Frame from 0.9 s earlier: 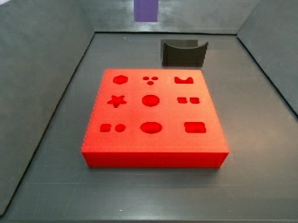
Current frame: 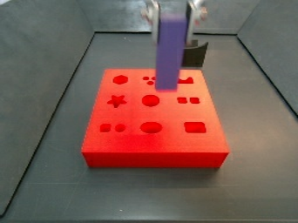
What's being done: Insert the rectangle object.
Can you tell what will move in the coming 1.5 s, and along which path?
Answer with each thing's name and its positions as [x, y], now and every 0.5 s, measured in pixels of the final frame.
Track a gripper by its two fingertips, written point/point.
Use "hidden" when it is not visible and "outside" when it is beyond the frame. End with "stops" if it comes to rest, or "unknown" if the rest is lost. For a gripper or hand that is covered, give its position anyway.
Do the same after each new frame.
purple rectangular block: [170, 53] [186, 72] [201, 91] [206, 101]
robot gripper: [156, 42]/[187, 43] [173, 64]/[203, 63] [190, 85]/[219, 84] [195, 95]/[223, 94]

